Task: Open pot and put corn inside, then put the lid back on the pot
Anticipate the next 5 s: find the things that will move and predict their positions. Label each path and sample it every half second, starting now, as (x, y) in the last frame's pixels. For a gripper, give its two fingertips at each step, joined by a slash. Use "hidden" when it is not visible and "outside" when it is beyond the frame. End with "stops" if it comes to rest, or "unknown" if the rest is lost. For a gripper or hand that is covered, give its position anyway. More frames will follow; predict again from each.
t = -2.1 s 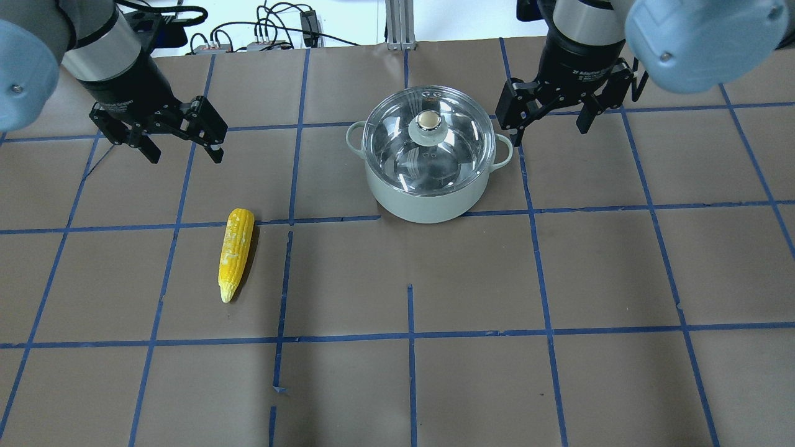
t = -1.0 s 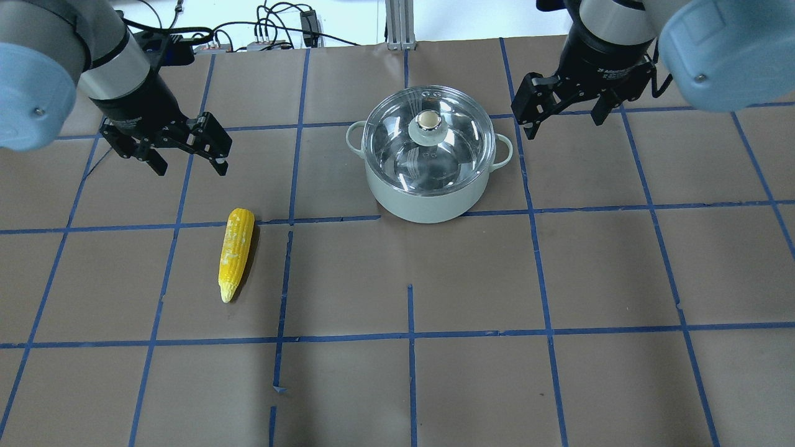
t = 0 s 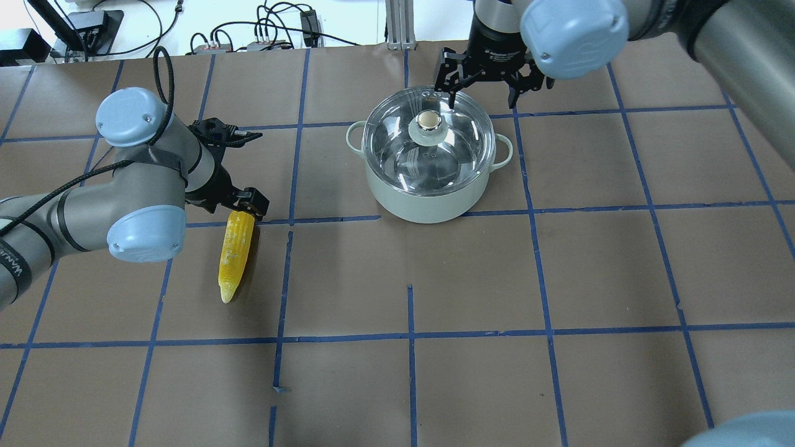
yellow corn cob: (235, 253) (235, 253) (235, 253) (235, 253) (234, 254) (223, 255) (223, 235) (294, 191) (365, 148) (405, 140) (413, 145)
glass pot lid: (429, 138) (429, 138) (429, 138) (429, 138) (439, 119) (496, 101) (565, 95) (587, 109) (609, 123) stops
robot's left gripper: (215, 209)/(259, 216) (203, 226)/(245, 229) (203, 233)/(245, 234) (204, 238)/(246, 235) (207, 242)/(247, 238) (221, 243)/(236, 242) (199, 219)/(210, 218) (250, 161)/(262, 160) (357, 122)/(368, 122) (400, 113)/(411, 113) (405, 120)/(416, 119)
robot's right gripper: (452, 106)/(507, 107) (410, 114)/(460, 113) (406, 126)/(453, 124) (416, 130)/(443, 129) (421, 108)/(449, 107) (483, 86)/(513, 83) (564, 81)/(594, 75) (596, 105)/(625, 99) (599, 111)/(628, 106) stops

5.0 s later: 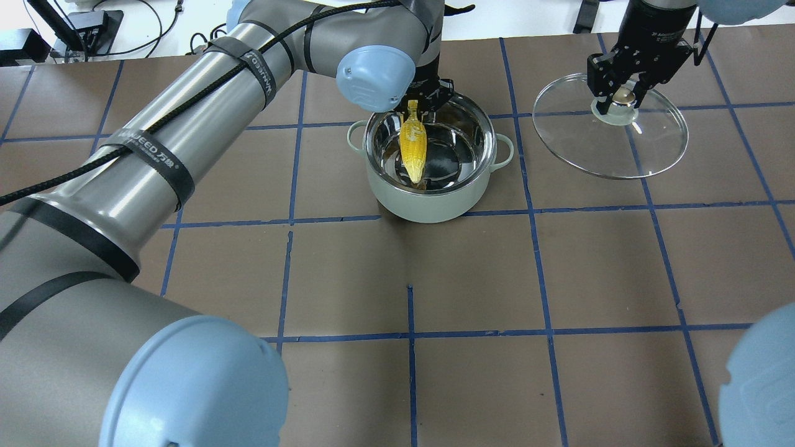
glass pot lid: (610, 125) (611, 127) (585, 124) (543, 119) (499, 116) (446, 119) (426, 126) (426, 132) stops
robot's left gripper: (405, 120)/(415, 119) (391, 118)/(431, 116) (340, 101)/(388, 102) (232, 111)/(284, 117) (159, 152)/(218, 157) (156, 163)/(216, 167) (153, 164)/(214, 169) stops
robot's right gripper: (601, 113)/(629, 108) (601, 114)/(630, 108) (598, 120)/(628, 116) (567, 114)/(598, 111) (479, 102)/(509, 102) (430, 102)/(457, 104) (411, 116)/(437, 116) (414, 125)/(441, 125) stops

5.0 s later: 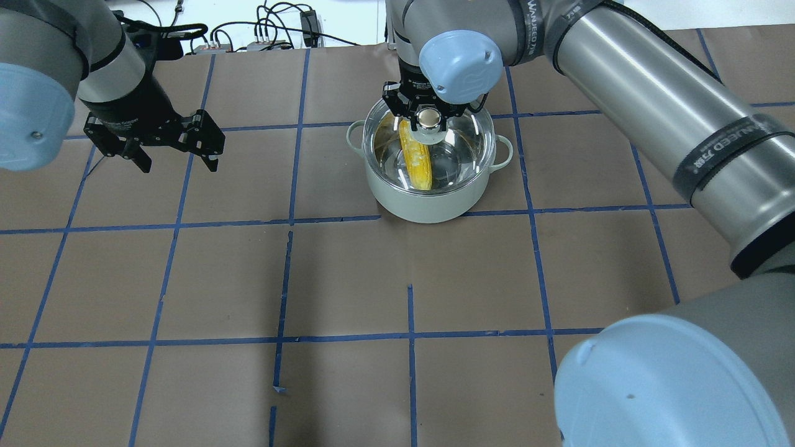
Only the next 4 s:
robot's left gripper: (151, 168)/(213, 166) (151, 168)/(212, 167) (151, 168)/(212, 166) (151, 168)/(212, 167) (153, 167)/(215, 164) (169, 170)/(230, 162) (191, 178)/(250, 169) stops
robot's right gripper: (415, 129)/(442, 129) (415, 130)/(442, 130) (404, 110)/(454, 110) (456, 100)/(512, 91) (527, 124)/(588, 115) (540, 132)/(603, 125) (547, 125)/(612, 118) stops

